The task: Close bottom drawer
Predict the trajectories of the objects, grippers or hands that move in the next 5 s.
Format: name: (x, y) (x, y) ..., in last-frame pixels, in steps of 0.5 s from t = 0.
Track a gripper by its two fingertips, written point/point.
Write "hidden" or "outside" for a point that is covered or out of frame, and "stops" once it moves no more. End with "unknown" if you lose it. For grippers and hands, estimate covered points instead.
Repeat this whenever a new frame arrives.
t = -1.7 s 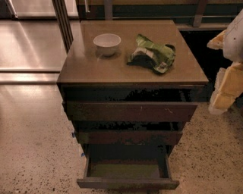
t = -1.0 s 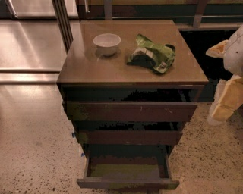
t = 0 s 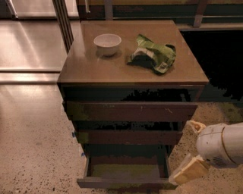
robot gripper with yellow fingers: (188, 122)/(171, 181) (179, 136)/(166, 177) (171, 150)/(161, 173) (168, 155)/(163, 168) (166, 160)/(165, 163) (169, 164)/(168, 167) (166, 165)/(166, 168) (162, 167)/(161, 170) (156, 174)/(156, 177) (157, 177)/(157, 179) (161, 182)/(161, 185)

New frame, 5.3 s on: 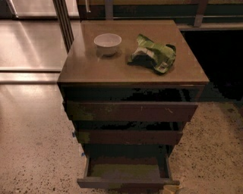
dark gray drawer: (128, 166) (128, 166) (128, 166) (128, 165) (128, 163) (128, 162) (128, 158) (128, 156) (128, 154) stops
robot gripper with yellow fingers: (164, 186)/(164, 189) (166, 185)/(165, 188) (168, 185)/(167, 187) (168, 183)/(167, 185) (167, 181)/(166, 183) (165, 179)/(164, 182) (161, 174)/(160, 176) (158, 168)/(157, 171) (156, 164)/(155, 167) (155, 162)/(154, 164) (155, 162)/(155, 164)

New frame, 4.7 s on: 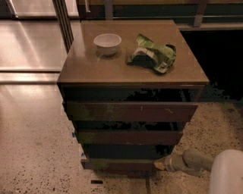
dark gray drawer: (128, 153) (128, 152) (128, 151) (128, 149) (128, 148) stops
robot gripper with yellow fingers: (155, 162)/(154, 164) (155, 162)/(155, 164) (156, 160)/(155, 162) (157, 158)/(156, 160) (157, 156)/(156, 158) (157, 155)/(156, 157) (157, 155)/(156, 156) (158, 156)/(157, 158) (160, 159)/(159, 161) (162, 163)/(162, 165) (162, 166)/(161, 168)

